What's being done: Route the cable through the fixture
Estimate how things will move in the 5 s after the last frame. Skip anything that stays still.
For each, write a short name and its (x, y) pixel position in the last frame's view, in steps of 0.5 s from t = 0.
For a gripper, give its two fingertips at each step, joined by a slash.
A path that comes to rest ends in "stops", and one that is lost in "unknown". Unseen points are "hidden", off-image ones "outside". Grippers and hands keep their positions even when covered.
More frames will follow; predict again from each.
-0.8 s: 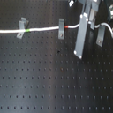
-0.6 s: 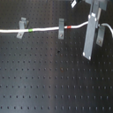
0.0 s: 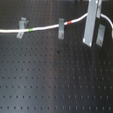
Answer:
white cable with red and green bands: (59, 25) (59, 27) (59, 29) (58, 29) (58, 29) (58, 29) (58, 29) (58, 29) (58, 29) (58, 28) (59, 28)
robot gripper: (98, 17)/(97, 15) (97, 21)/(96, 19) (94, 24)/(93, 21) (93, 26)/(92, 23) (91, 30)/(90, 27) (90, 31)/(90, 28) (90, 31)/(90, 28) (92, 30)/(92, 27) (93, 29)/(92, 27) (95, 29)/(94, 26) (97, 28)/(96, 25)

